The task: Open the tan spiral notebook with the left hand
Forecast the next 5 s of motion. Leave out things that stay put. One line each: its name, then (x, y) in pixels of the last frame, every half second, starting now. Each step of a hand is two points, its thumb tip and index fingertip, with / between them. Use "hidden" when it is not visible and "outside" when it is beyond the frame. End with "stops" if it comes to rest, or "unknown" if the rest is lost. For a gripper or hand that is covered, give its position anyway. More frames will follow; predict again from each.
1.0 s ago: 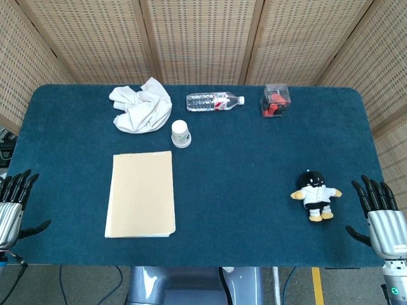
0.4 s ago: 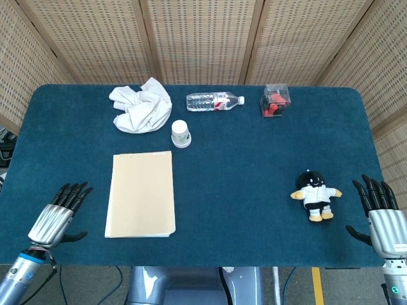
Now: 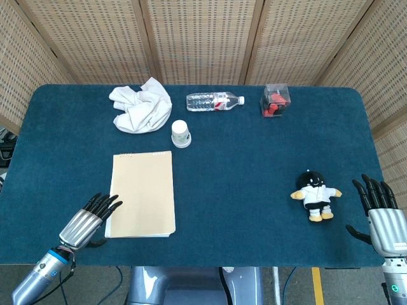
tan spiral notebook: (141, 195) (141, 195) (141, 195) (141, 195) (141, 194) (141, 194) (142, 193) (142, 191) (145, 187) stops
left robot hand: (107, 240)/(122, 202) (114, 241)/(130, 208) (116, 240)/(132, 208) (116, 239)/(131, 206) (115, 237)/(130, 205) (115, 235)/(130, 204) (114, 233)/(129, 202) (113, 230)/(128, 199) (113, 222)/(128, 195) (112, 221)/(127, 191) (110, 215)/(131, 183)

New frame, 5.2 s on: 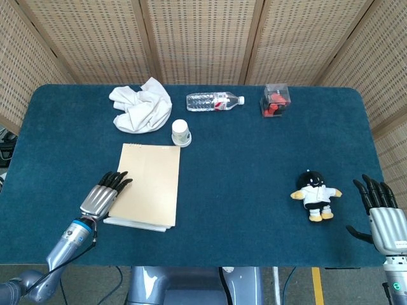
tan spiral notebook: (145, 187) (144, 188) (143, 190) (140, 205) (132, 231) (128, 251) (123, 238) (119, 218) (117, 204) (121, 202) (124, 204)
left robot hand: (109, 213)/(132, 180) (114, 214)/(125, 196) (118, 208)/(125, 199) (110, 218)/(117, 212) (93, 239)/(101, 233) (83, 246)/(89, 237) (71, 207)/(64, 201) (70, 175)/(63, 173) (70, 156)/(63, 156) (63, 146)/(43, 130) (52, 150)/(19, 115)
right robot hand: (347, 226)/(354, 180) (346, 227)/(353, 180) (345, 227)/(352, 180) (345, 228)/(351, 181) (344, 228)/(349, 182) (343, 229)/(348, 183) (343, 229)/(347, 183) (342, 229)/(346, 183) (341, 230)/(345, 184) stops

